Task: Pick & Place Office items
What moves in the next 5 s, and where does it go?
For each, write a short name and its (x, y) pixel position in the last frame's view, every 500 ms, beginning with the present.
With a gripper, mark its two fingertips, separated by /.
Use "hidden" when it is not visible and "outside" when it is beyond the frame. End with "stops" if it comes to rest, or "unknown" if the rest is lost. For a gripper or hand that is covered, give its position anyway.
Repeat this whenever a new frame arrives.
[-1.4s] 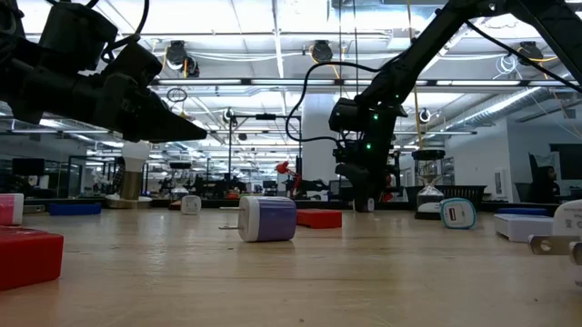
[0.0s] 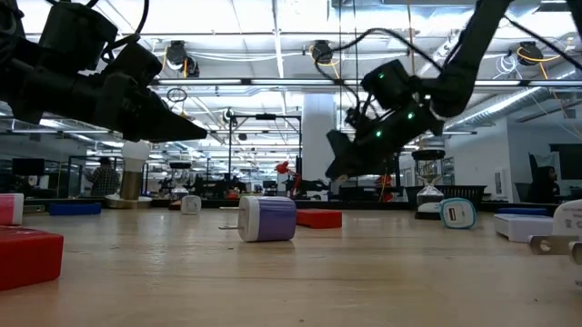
purple and white USB charger: (336, 183) (304, 164) (292, 147) (283, 149) (272, 156) (261, 163) (244, 186) (256, 197) hidden hidden hidden
robot's left gripper: (207, 134)/(207, 133) (237, 138)/(239, 134) (276, 148)/(293, 126) (289, 147)/(302, 133) (290, 145)/(298, 135) (269, 160)/(278, 153) (246, 189)/(254, 186) (257, 198)/(268, 194) (248, 164)/(255, 160) (225, 137)/(225, 136) (211, 131)/(211, 130)
robot's right gripper: (325, 176)/(333, 178) (291, 161)/(296, 161) (282, 144)/(287, 142) (281, 143)/(286, 140) (281, 141)/(287, 137) (288, 149)/(297, 145) (288, 147)/(297, 145) (288, 148)/(296, 145) (291, 152)/(300, 149) (296, 167)/(301, 168) (269, 178)/(284, 179)

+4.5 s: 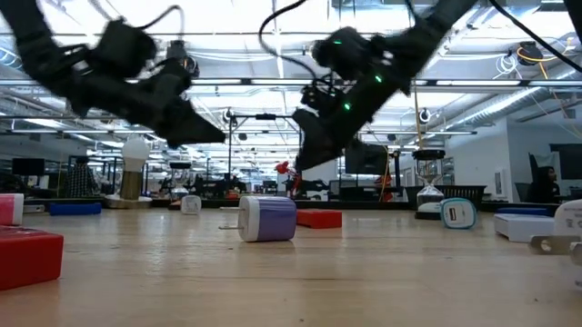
purple and white USB charger: hidden hidden hidden hidden hidden (283, 184) (304, 161) hidden hidden hidden hidden
robot's left gripper: (225, 137)/(225, 136) (211, 131)/(211, 130) (211, 130)/(211, 130) (211, 131)/(211, 129) (211, 131)/(211, 130) (211, 132)/(211, 131) (210, 135)/(210, 134) (210, 136)/(210, 135) (211, 130)/(211, 129) stops
robot's right gripper: (296, 167)/(301, 168) (269, 178)/(284, 179) (259, 182)/(277, 184) (258, 196)/(275, 198) (266, 204)/(281, 204) (270, 199)/(279, 199) (285, 157)/(294, 160) (378, 132)/(387, 133) (423, 173)/(434, 173) (417, 194)/(427, 194) (415, 197)/(425, 197)

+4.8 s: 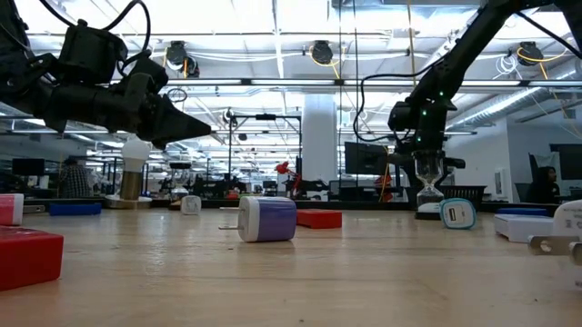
robot's left gripper: (211, 130)/(211, 129) (211, 130)/(211, 129) (211, 130)/(211, 129) (211, 132)/(211, 131) (212, 113)/(211, 111) (210, 109)/(209, 108) (213, 124)/(212, 123) (197, 127)/(196, 126) (211, 143)/(209, 142) (261, 156)/(254, 147) (257, 187)/(249, 185)
robot's right gripper: (414, 197)/(425, 197) (414, 200)/(426, 200) (414, 197)/(429, 196) (415, 157)/(427, 157) (406, 140)/(406, 140) (419, 125)/(419, 125) (375, 75)/(375, 75) (370, 88)/(370, 88) (364, 89)/(364, 89) stops

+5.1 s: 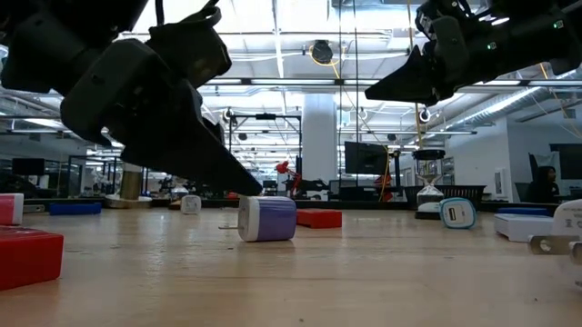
green and white USB charger: hidden hidden hidden hidden hidden hidden hidden (353, 177) (383, 195) (384, 198) (385, 201)
robot's left gripper: (261, 190)/(255, 187) (274, 158)/(269, 159) (225, 145)/(225, 144) (221, 137)/(220, 136) stops
robot's right gripper: (365, 93)/(365, 93) (360, 98)/(360, 98) (292, 149)/(301, 152) (266, 195)/(288, 196) (267, 199)/(283, 201) (267, 217)/(285, 218) (290, 190)/(298, 190) (370, 189)/(374, 188) (395, 196)/(398, 194) (400, 197)/(404, 196) (406, 203)/(410, 202)

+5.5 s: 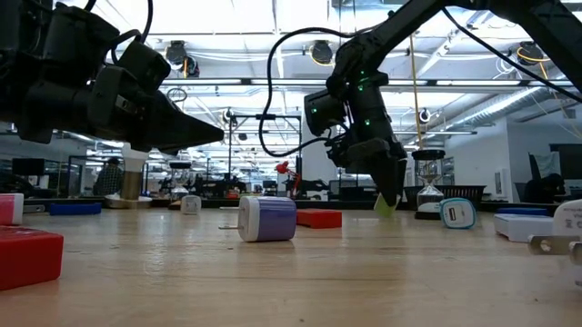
green and white USB charger: (387, 203) (387, 203) (395, 206) (397, 207) (375, 206) (340, 203) (311, 202) (309, 204) (307, 206) (300, 206) (300, 206)
hourglass with black ends: (429, 184) (429, 184) (429, 184) (432, 184) (438, 184) (444, 184) (449, 184) stops
robot's left gripper: (223, 135)/(222, 134) (223, 135)/(222, 134) (223, 135)/(222, 134) (221, 137)/(220, 136) (222, 137)/(221, 136) (223, 137)/(222, 136) (224, 139)/(223, 138) (222, 146)/(221, 146) stops
robot's right gripper: (398, 205)/(403, 203) (395, 207)/(402, 202) (375, 189)/(383, 187) (396, 197)/(403, 193) (396, 216)/(400, 213) (315, 193)/(316, 192) (300, 216)/(300, 212) (304, 188)/(307, 180) (319, 193)/(322, 192) (315, 207)/(317, 206) (313, 203)/(316, 202)

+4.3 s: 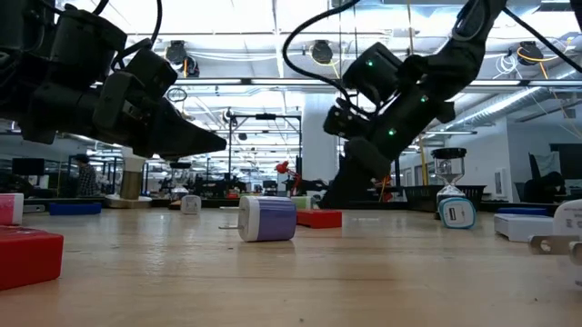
green and white USB charger: (300, 206) (300, 206) (300, 206) (300, 206) (320, 204) (353, 200) (385, 197) (402, 203) stops
robot's right gripper: (317, 207)/(320, 206) (314, 205)/(316, 205) (307, 194)/(313, 195) (298, 215)/(304, 214) (308, 206)/(312, 205) (387, 180)/(390, 179) (401, 196)/(403, 194) (412, 206)/(414, 204) (404, 193)/(408, 189) (381, 166)/(390, 169) (389, 189)/(395, 189)

